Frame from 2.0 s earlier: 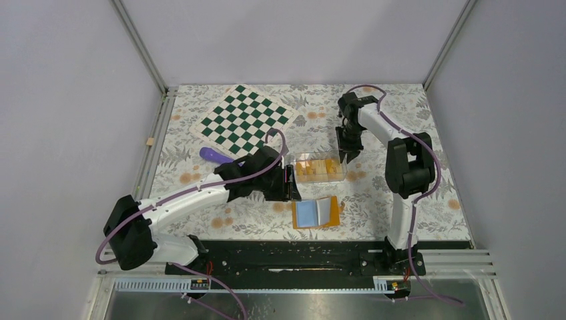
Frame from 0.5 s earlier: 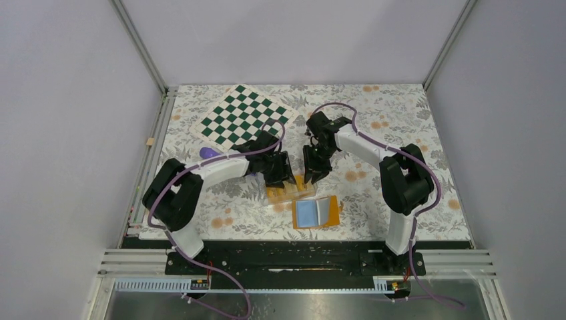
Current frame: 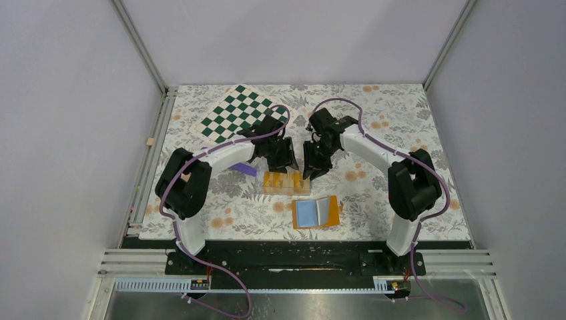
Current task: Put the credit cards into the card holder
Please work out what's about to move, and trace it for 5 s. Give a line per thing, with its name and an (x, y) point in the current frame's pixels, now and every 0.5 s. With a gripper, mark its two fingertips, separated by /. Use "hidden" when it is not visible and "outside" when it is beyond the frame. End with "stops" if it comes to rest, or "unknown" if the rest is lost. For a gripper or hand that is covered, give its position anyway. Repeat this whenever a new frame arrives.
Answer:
robot's left gripper: (287, 171)/(297, 168) (292, 184)/(300, 181) (294, 185)/(300, 183) (296, 185)/(297, 185) (297, 184)/(297, 184) (298, 182)/(301, 182) (295, 186)/(300, 186) (297, 186)/(297, 186) (298, 184)/(298, 184) (302, 181)/(304, 181) (306, 184)/(306, 184)
robot's right gripper: (304, 178)/(310, 179) (311, 183)/(316, 184) stops

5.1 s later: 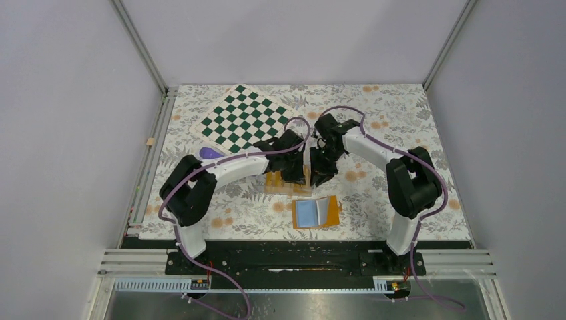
gold credit card: (300, 178) (294, 155) (295, 180) (297, 181) (301, 188) (319, 202) (323, 204) (323, 202) (321, 203) (322, 208) (323, 213)
robot's left gripper: (304, 182)/(304, 182) (293, 163)/(294, 162) (293, 189)/(293, 189) (294, 187)/(294, 186) (289, 197)/(296, 192) (281, 215)/(288, 212) (286, 222)/(290, 220) (290, 220)/(292, 219) (292, 219)/(292, 219) (294, 223)/(295, 223) (296, 225)/(296, 225)
robot's right gripper: (311, 185)/(315, 185) (310, 161)/(327, 165) (304, 181)/(310, 188) (296, 179)/(296, 179) (302, 188)/(302, 188) (320, 202)/(320, 202) (326, 205)/(326, 205) (323, 200)/(323, 200) (322, 201)/(322, 201) (323, 206)/(323, 206) (324, 212)/(324, 212)

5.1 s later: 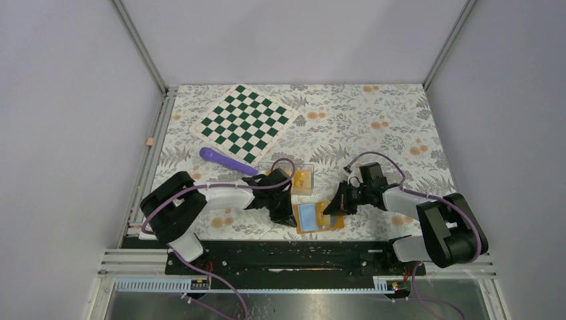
orange card holder with blue sleeves: (319, 217) (320, 218) (321, 218) (321, 218) (322, 218) (323, 219) (324, 219) (324, 220) (328, 221) stops
robot's left gripper: (296, 225)/(296, 225) (297, 224)/(297, 224) (298, 225)/(298, 225) (299, 225)/(299, 225) (299, 225)/(299, 225) (300, 223)/(301, 223) (300, 223)/(301, 223) (300, 223)/(300, 223) (292, 218)/(304, 218) (307, 216)/(318, 214) (306, 216)/(316, 214)
robot's right gripper: (324, 212)/(324, 212) (325, 216)/(325, 216) (324, 219)/(324, 219) (323, 217)/(323, 217) (320, 217)/(320, 217) (316, 217)/(324, 219) (308, 216)/(318, 219) (305, 214)/(317, 220) (315, 218)/(331, 220) (324, 218)/(328, 219) (325, 223)/(332, 224)

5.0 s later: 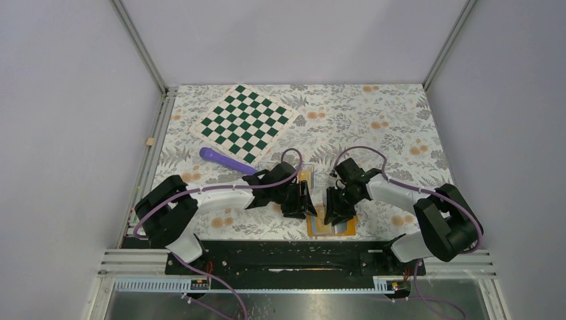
orange card holder with blue sleeves: (331, 221) (322, 222) stops
robot's right gripper: (325, 223)/(332, 224) (315, 221)/(318, 221) (319, 222)/(319, 222) (320, 223)/(320, 223) (320, 224)/(320, 224) (320, 224)/(320, 224) (320, 224)/(320, 224) (319, 224)/(319, 224) (319, 225)/(319, 225) (319, 225)/(319, 225) (316, 221)/(317, 221)

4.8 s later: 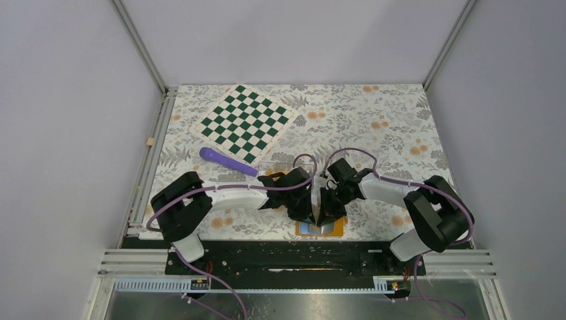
orange card holder with blue sleeves: (319, 222) (315, 221) (310, 220) (306, 219) (302, 218) stops
robot's left gripper: (314, 222)/(314, 222) (299, 219)/(299, 219) (308, 220)/(320, 221) (315, 218)/(329, 217) (292, 172)/(304, 166) (288, 180)/(298, 177) (294, 184)/(302, 182) (296, 184)/(297, 184) (301, 180)/(301, 180) (300, 181)/(304, 180) (292, 185)/(303, 185)
robot's right gripper: (318, 225)/(318, 225) (312, 213)/(317, 214) (316, 205)/(321, 206) (321, 200)/(327, 202) (307, 178)/(319, 181) (308, 182)/(318, 184) (310, 184)/(313, 185) stops

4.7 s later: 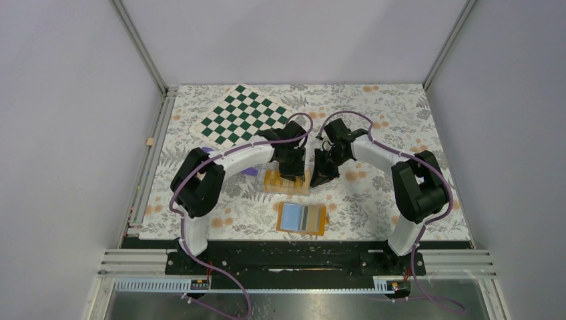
gold credit card: (300, 180) (299, 181) (299, 181) (298, 181) (298, 181) (294, 177) (290, 173) (291, 179) (293, 179) (292, 183) (292, 188)
robot's left gripper: (296, 180)/(304, 180) (293, 185)/(301, 186) (296, 186)/(296, 186) (301, 180)/(301, 180) (306, 181)/(308, 181) (303, 178)/(303, 178) (286, 169)/(287, 169) (288, 181)/(288, 181) (289, 182)/(289, 182) (289, 184)/(290, 184) (288, 193)/(288, 193)
robot's right gripper: (311, 186)/(312, 186) (311, 186)/(311, 186) (311, 186)/(311, 186) (311, 186)/(311, 186) (311, 186)/(311, 186) (306, 180)/(316, 183) (306, 165)/(320, 170) (296, 172)/(303, 176) (294, 171)/(302, 176) (297, 175)/(299, 176) (294, 174)/(297, 175)

